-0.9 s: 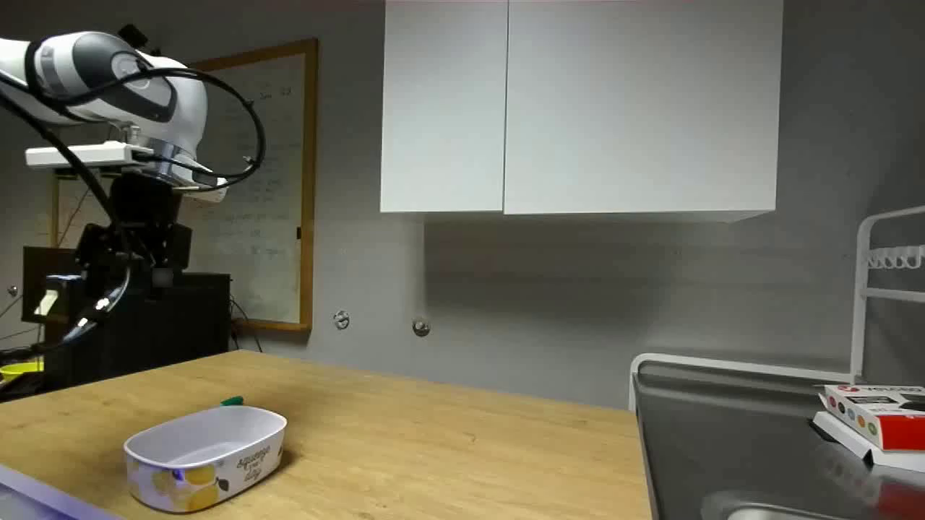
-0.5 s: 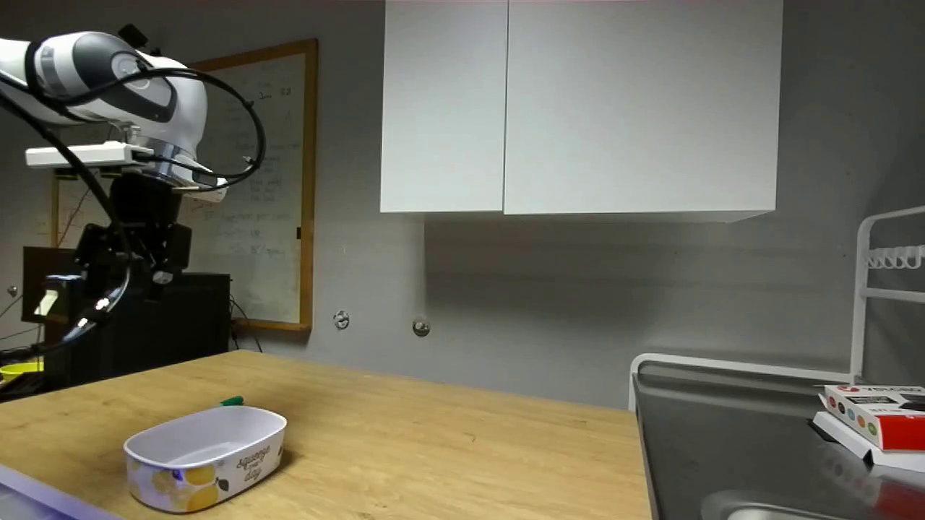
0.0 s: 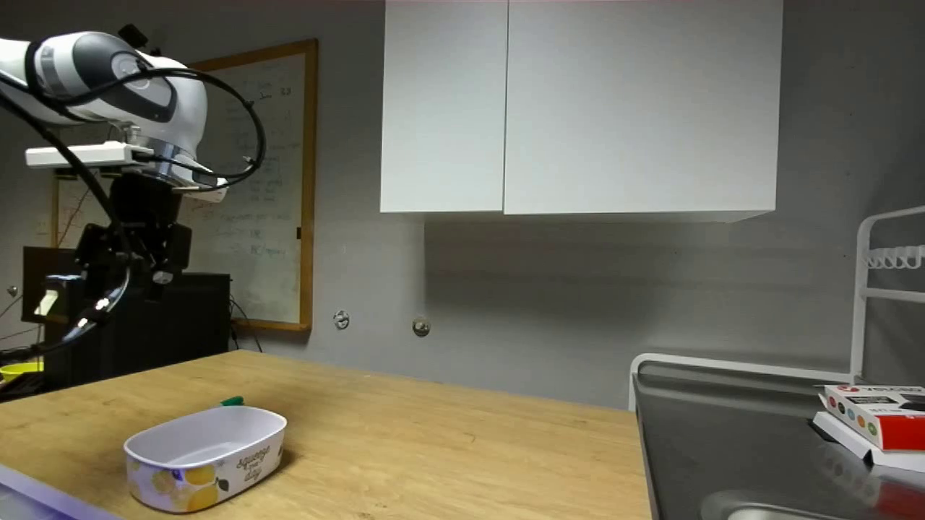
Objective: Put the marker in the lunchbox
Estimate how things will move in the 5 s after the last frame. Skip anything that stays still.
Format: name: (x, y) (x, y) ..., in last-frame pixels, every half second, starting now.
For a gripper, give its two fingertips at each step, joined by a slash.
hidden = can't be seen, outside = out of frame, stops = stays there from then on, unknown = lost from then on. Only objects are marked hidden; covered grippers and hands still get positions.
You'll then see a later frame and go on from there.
gripper: (150, 301)/(94, 300) (153, 302)/(98, 302) (181, 295)/(128, 298) (210, 301)/(161, 305) (232, 327)/(187, 328) (233, 356)/(190, 354) (233, 378)/(189, 375) (234, 394)/(190, 390) (237, 409)/(193, 405) (229, 414)/(208, 412) (228, 405)/(217, 404)

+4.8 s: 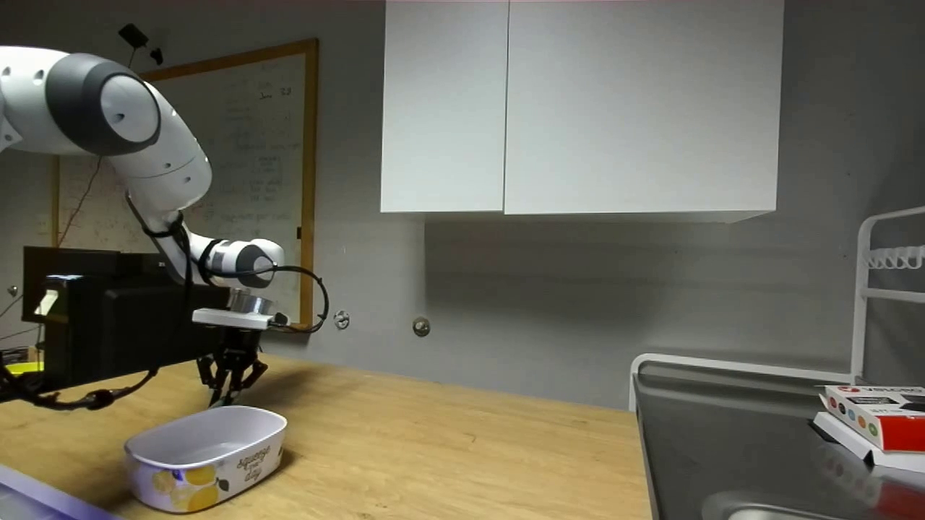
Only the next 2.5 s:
gray marker with green cap: (208, 409) (215, 380) (223, 351) (199, 378) (195, 412) (201, 449)
gripper: (225, 410)/(215, 409) (234, 385)/(224, 384) (240, 351)/(230, 350) (218, 373)/(210, 372) (199, 409)/(192, 406) (201, 418)/(185, 411)

